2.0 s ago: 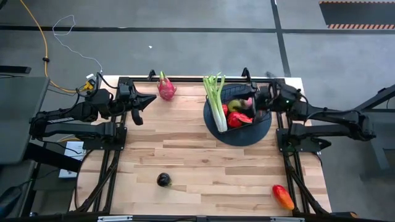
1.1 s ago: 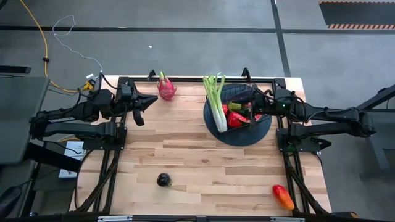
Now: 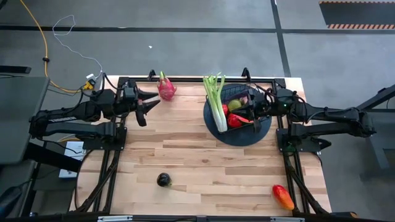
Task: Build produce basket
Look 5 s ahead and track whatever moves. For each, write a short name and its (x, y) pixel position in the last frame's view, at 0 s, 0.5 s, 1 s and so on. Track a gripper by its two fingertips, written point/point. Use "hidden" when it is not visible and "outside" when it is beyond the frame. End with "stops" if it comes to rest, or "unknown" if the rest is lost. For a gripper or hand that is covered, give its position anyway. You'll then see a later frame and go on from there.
robot's left gripper: (159, 95)/(160, 100) (156, 88)/(161, 100) (152, 83)/(160, 95) (152, 82)/(160, 94) (152, 82)/(160, 96) (152, 83)/(161, 98) (152, 84)/(161, 99) (152, 83)/(161, 98) (144, 79)/(156, 88) (129, 88)/(144, 93) (129, 98)/(144, 99)

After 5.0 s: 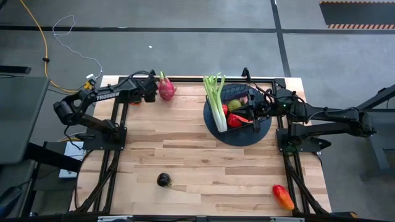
orange bell pepper: (136, 97) (137, 97) (137, 97) (138, 97) hidden (152, 93) (163, 103) (169, 108) (177, 107) (199, 105) (222, 104)
robot's left gripper: (129, 98)/(144, 99) (130, 100)/(143, 94) (131, 98)/(144, 92) (136, 100)/(145, 96) (137, 99)/(145, 97) (149, 98)/(158, 99) (163, 106)/(169, 110) (172, 108)/(174, 118) (177, 106)/(179, 117) (196, 102)/(200, 112) (221, 101)/(226, 111)
robot's right gripper: (232, 112)/(232, 112) (232, 113)/(232, 113) (232, 113)/(232, 113) (232, 113)/(232, 113) (232, 113)/(232, 113) (232, 113)/(232, 113) (233, 108)/(233, 108) (233, 103)/(233, 103) (233, 100)/(233, 100) (237, 95)/(237, 95) (240, 92)/(240, 92)

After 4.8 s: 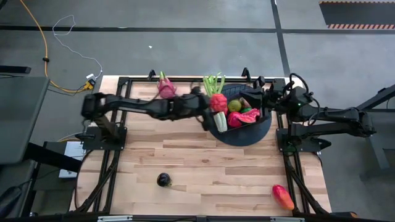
orange bell pepper: (218, 103) (228, 106) stops
robot's left gripper: (215, 100)/(219, 111) (225, 104)/(229, 114) (226, 106)/(230, 116) (226, 104)/(231, 116) (217, 86)/(223, 100) (179, 84)/(182, 96) (159, 95)/(159, 108) (158, 96)/(158, 111) (158, 97)/(158, 103) (158, 98)/(158, 99) (158, 98)/(158, 98)
robot's right gripper: (240, 92)/(240, 92) (239, 93)/(239, 93) (238, 94)/(238, 94) (237, 95)/(237, 95) (237, 95)/(237, 95) (237, 97)/(237, 97) (237, 98)/(237, 98) (237, 95)/(237, 95) (235, 97)/(235, 97) stops

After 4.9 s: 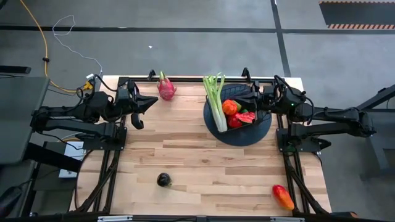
red-orange mango: (283, 197) (283, 197) (283, 197) (283, 197) (283, 197) (283, 197) (283, 197) (282, 197) (281, 199) (235, 168) (218, 112)
robot's right gripper: (235, 98)/(235, 98) (234, 103)/(233, 98) (236, 105)/(235, 95) (256, 143)/(264, 135) (268, 182)/(278, 174) (275, 193)/(286, 185) (276, 197)/(286, 189) (275, 198)/(285, 189) (274, 199)/(278, 193) (231, 172)/(230, 164) (221, 115)/(220, 107)

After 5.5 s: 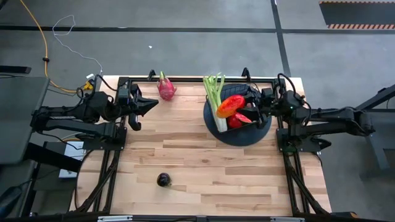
red-orange mango: (230, 106) (229, 104) (234, 103) (243, 104) stops
robot's right gripper: (237, 109)/(234, 101) (237, 108)/(234, 100) (234, 105)/(238, 100) (240, 110)/(244, 102) (243, 111)/(245, 103) (244, 111)/(246, 100) (242, 108)/(247, 96) (235, 109)/(235, 100) stops

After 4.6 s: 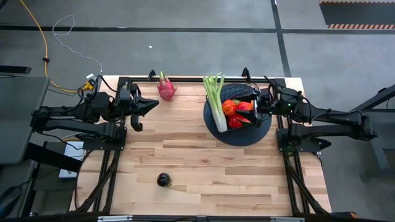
dark purple mangosteen: (164, 179) (164, 179) (164, 179) (164, 179) (164, 179) (164, 179) hidden hidden hidden (165, 165) (166, 129)
robot's left gripper: (159, 102)/(159, 102) (159, 102)/(159, 104) (159, 99)/(160, 106) (158, 94)/(160, 109) (166, 113)/(164, 131) (161, 161)/(156, 179) (167, 172)/(162, 189) (168, 170)/(163, 187) (166, 171)/(162, 185) (166, 161)/(163, 173) (166, 106)/(168, 118)
robot's right gripper: (236, 111)/(235, 99) (236, 107)/(236, 100) (235, 106)/(235, 106) (236, 106)/(236, 106) (236, 106)/(236, 106) (235, 108)/(235, 108) (235, 110)/(235, 110) (235, 111)/(235, 111) (235, 112)/(235, 112) (235, 111)/(235, 111) (235, 102)/(235, 102)

